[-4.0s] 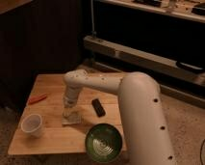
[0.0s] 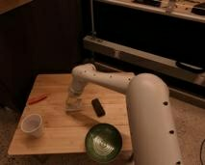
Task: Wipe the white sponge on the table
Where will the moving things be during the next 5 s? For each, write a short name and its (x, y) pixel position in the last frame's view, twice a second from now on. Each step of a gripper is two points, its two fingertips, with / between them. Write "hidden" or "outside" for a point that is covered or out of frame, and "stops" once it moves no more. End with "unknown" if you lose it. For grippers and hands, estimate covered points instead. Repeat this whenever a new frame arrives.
white sponge: (74, 106) (74, 106) (76, 105) (77, 107) (78, 109) (76, 115) (75, 120) (71, 125) (63, 122) (61, 117) (66, 110)
robot's right gripper: (67, 102)/(67, 100) (68, 102)/(68, 101) (70, 100)/(70, 99) (73, 101)/(73, 100) (71, 105)/(71, 104) (71, 109)/(71, 108) (69, 115)/(68, 114) (64, 120)/(64, 119) (56, 119)/(56, 118) (51, 116)/(51, 115) (59, 105)/(58, 104)

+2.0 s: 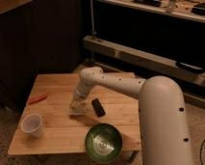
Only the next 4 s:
white sponge: (78, 109) (76, 115) (75, 120) (71, 125) (63, 122) (61, 117) (66, 110) (72, 107) (78, 108)
robot's right gripper: (71, 105)/(71, 104) (71, 109)/(71, 108) (69, 115)/(68, 114) (64, 120)/(64, 119) (56, 119)/(56, 118) (51, 116)/(51, 115) (59, 105)/(58, 104) (67, 103)/(67, 102) (72, 105)/(72, 104)

